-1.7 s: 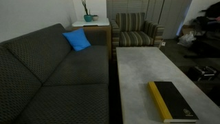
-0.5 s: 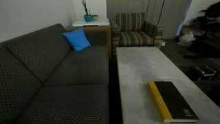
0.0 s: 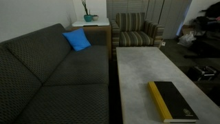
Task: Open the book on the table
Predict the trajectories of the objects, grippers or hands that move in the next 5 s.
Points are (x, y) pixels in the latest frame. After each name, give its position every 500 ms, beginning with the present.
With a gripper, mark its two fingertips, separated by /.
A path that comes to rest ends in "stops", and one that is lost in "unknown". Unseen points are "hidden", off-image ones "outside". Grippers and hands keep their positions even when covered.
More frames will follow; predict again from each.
gripper: outside outside outside outside outside outside outside outside (208, 63)/(207, 68) (206, 64)/(205, 68) (204, 64)/(203, 69)

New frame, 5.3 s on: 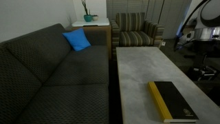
black book with yellow spine: (171, 102) (171, 102) (171, 102) (171, 102) (171, 102) (171, 102) (171, 102) (169, 100) (167, 99) (165, 98) (164, 95)
gripper: (198, 69)/(196, 74) (191, 84)/(184, 88) (191, 84)/(182, 88) (196, 93)/(186, 95) (191, 94)/(186, 95) (186, 97)/(186, 97) (185, 99)/(185, 99) (183, 100)/(183, 100) (179, 95)/(179, 95) (170, 87)/(170, 87) (168, 84)/(168, 83)

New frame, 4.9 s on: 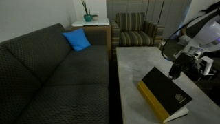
black book with yellow spine: (164, 95) (161, 95) (163, 100) stops
gripper: (167, 84)/(167, 84) (169, 83)/(169, 83) (169, 87)/(169, 87) (174, 94)/(174, 94) (179, 89)/(179, 89) (181, 93)/(180, 93) (180, 97)/(180, 97) (179, 98)/(179, 98) stops

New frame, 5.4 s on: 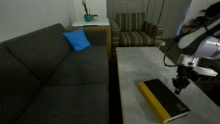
black book with yellow spine: (163, 100) (163, 100) (163, 100) (163, 100) (163, 100) (162, 99) (161, 98) (159, 96) (158, 96) (157, 95) (156, 96)
gripper: (177, 94)/(177, 94) (179, 96)/(179, 96) (181, 101)/(181, 101) (180, 103)/(180, 103) (180, 101)/(180, 101) (178, 99)/(177, 99) (175, 97)/(175, 96) (172, 94)/(172, 94) (167, 91)/(167, 91) (162, 88)/(162, 88) (159, 88)/(159, 88)

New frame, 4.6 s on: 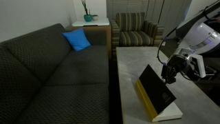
black book with yellow spine: (157, 95) (156, 96) (155, 97) (156, 98) (156, 99) (156, 99) (155, 99) (154, 98) (152, 98) (150, 98) (149, 99)
gripper: (161, 88)/(161, 88) (158, 89)/(158, 89) (155, 93)/(155, 92) (153, 93)/(153, 93) (150, 95)/(150, 95) (147, 99)/(147, 99) (148, 102)/(148, 102) (146, 102)/(146, 102) (141, 98)/(141, 98) stops

